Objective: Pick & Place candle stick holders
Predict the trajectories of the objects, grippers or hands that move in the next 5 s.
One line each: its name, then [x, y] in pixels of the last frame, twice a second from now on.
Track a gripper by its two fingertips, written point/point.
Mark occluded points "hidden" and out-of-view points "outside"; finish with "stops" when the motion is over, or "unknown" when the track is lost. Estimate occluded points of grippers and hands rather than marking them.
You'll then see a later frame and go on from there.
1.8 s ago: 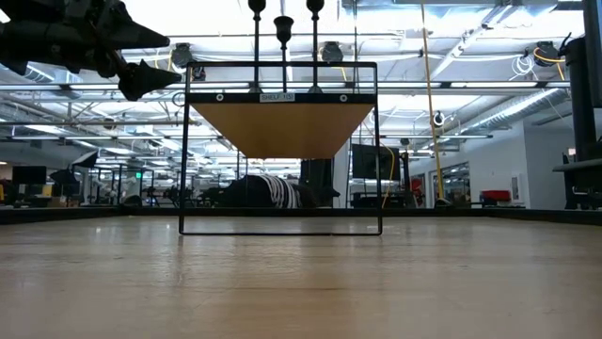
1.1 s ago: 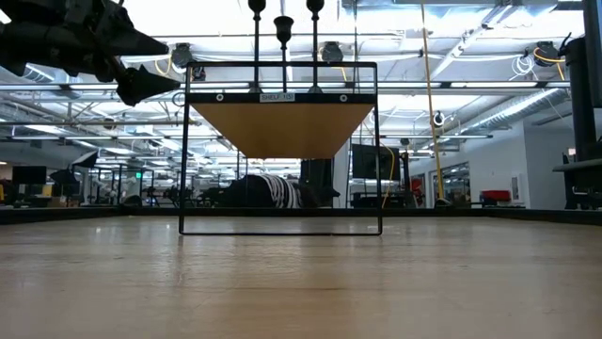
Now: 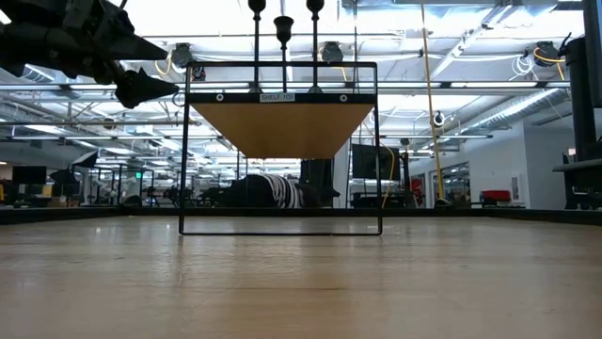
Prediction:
gray cylindrical candle holder: hidden hidden [537, 67] [440, 75] [373, 77] [340, 75] [312, 76] [307, 89] [304, 98] stops
robot's right gripper: outside outside [556, 72]/[556, 72] [441, 67]/[441, 67] [373, 73]/[373, 73] [339, 70]/[339, 70] [322, 73]/[322, 73] [307, 88]/[308, 88] [302, 96]/[302, 96] [301, 96]/[301, 96] [298, 93]/[298, 93]

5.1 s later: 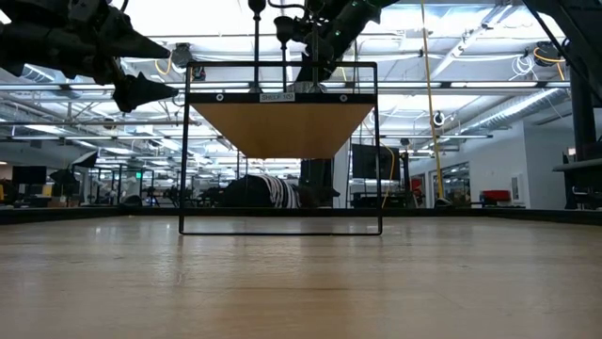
gray cylindrical candle holder: [306, 101] [306, 101] [306, 101] [305, 101] [297, 102] [288, 103] [288, 103] [286, 103] [284, 105] stops
robot's right gripper: [296, 92]/[296, 92] [309, 78]/[309, 79] [351, 99]/[351, 99] [331, 100]/[331, 100] [318, 96]/[318, 96] [323, 97]/[323, 97] [313, 79]/[313, 79] [301, 85]/[301, 85] [297, 89]/[297, 89] [297, 89]/[297, 89] [309, 68]/[309, 68]

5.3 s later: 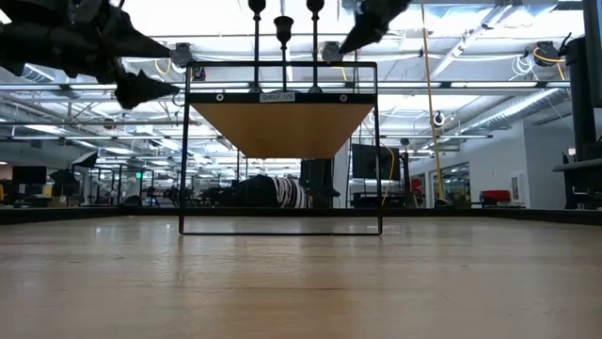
robot's left gripper: [179, 90]/[170, 54] [175, 47]/[150, 9] [174, 77]/[152, 44] [168, 99]/[141, 66] [166, 101]/[138, 70] [167, 94]/[138, 62] [167, 97]/[137, 68] [164, 87]/[126, 59] stops
robot's right gripper: [339, 53]/[339, 53] [384, 57]/[384, 57] [430, 66]/[430, 66] [463, 86]/[463, 86] [456, 97]/[456, 97] [446, 102]/[446, 102] [449, 123]/[449, 123] stops

